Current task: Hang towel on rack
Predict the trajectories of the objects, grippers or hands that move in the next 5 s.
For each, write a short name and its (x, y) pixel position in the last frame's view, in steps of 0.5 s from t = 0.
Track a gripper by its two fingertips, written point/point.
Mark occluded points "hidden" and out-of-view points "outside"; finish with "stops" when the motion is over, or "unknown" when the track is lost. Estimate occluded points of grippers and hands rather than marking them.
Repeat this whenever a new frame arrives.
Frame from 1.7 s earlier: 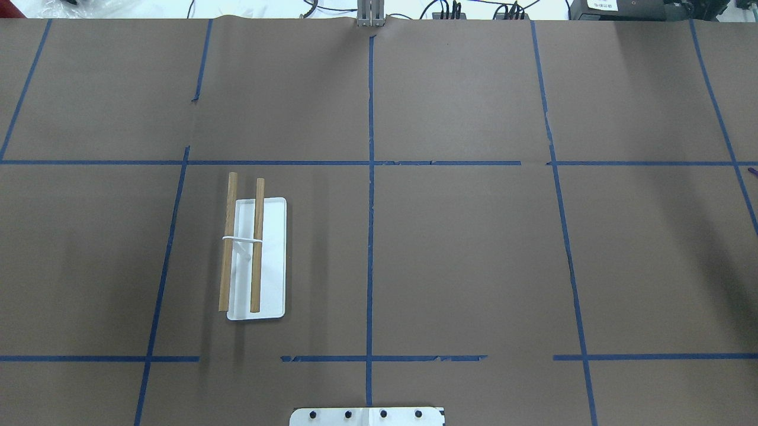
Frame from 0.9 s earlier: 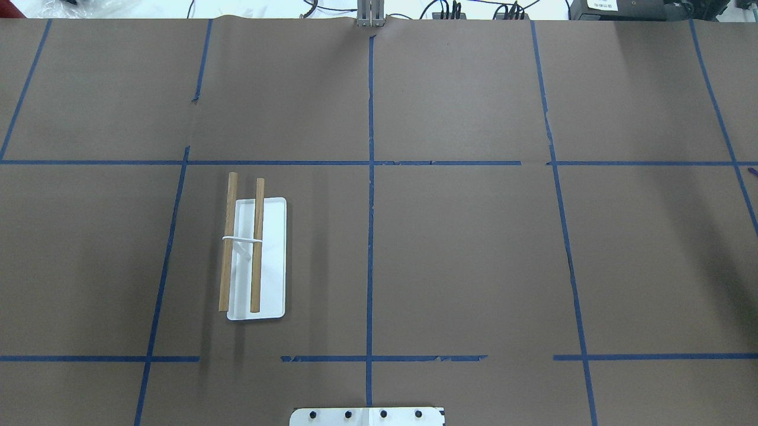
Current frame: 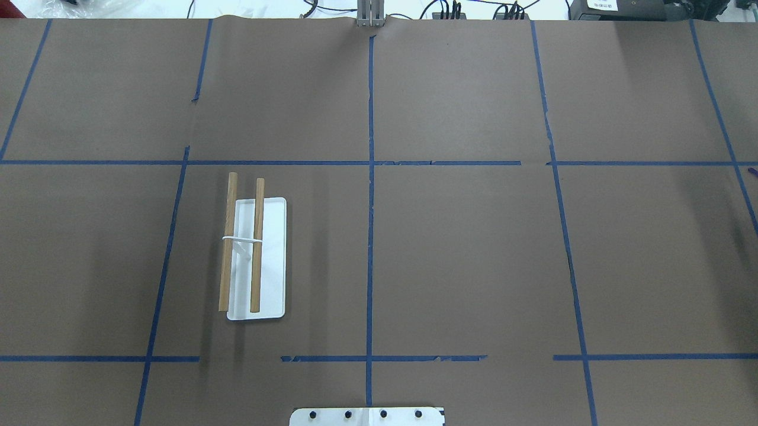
purple towel: (753, 172) (753, 172) (753, 166) (751, 156) (747, 182) (667, 205) (547, 228) (435, 250) (424, 258) (414, 265) (405, 271)
robot's left gripper: outside outside outside outside outside (4, 138)/(36, 136) (138, 143)/(169, 133) (255, 169)/(292, 140) (301, 186)/(339, 150) (337, 194)/(375, 156) (362, 208)/(397, 176)
robot's right gripper: outside outside outside outside outside (693, 168)/(694, 168) (545, 186)/(546, 186) (449, 209)/(450, 209) (411, 228)/(412, 228) (402, 233)/(403, 233) (401, 233)/(402, 233)

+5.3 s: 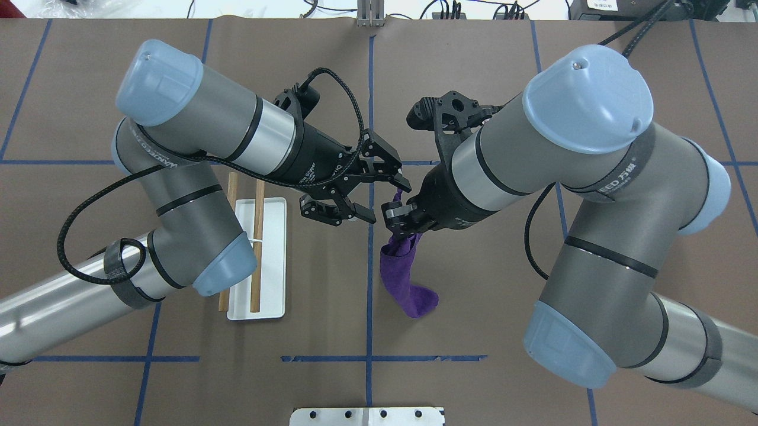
purple towel: (405, 271) (405, 271) (405, 272) (380, 257) (354, 242) (300, 228) (247, 221) (227, 217) (245, 219) stops
robot's left gripper: (375, 217)/(407, 188) (395, 219)/(414, 203) (404, 213)/(405, 212) (401, 212)/(401, 211) (344, 194)/(344, 194) (249, 177)/(250, 176) (166, 187)/(167, 187) (116, 199)/(118, 198) (98, 207)/(123, 195) (39, 207)/(75, 207) outside
robot's right gripper: (400, 233)/(401, 233) (401, 233)/(402, 233) (401, 232)/(403, 232) (389, 226)/(432, 221) (440, 227)/(494, 222) (483, 210)/(535, 209) (489, 203)/(541, 204) (492, 199)/(544, 200) (506, 189)/(559, 191) (616, 174)/(670, 176) (750, 163)/outside

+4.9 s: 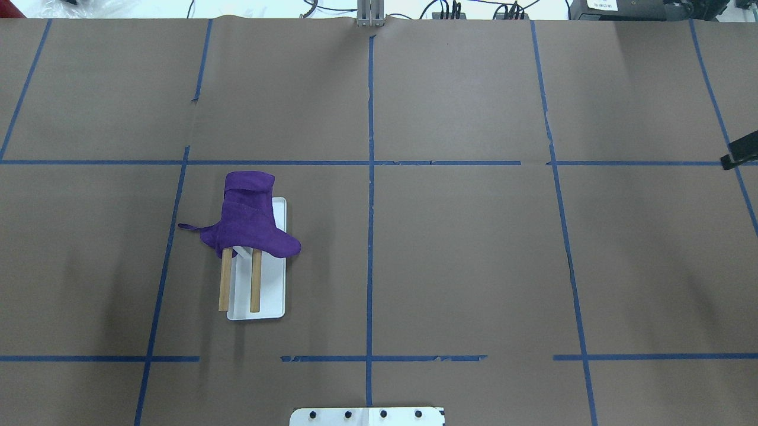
robot's right gripper: (727, 164)/outside outside outside outside outside outside outside outside stops

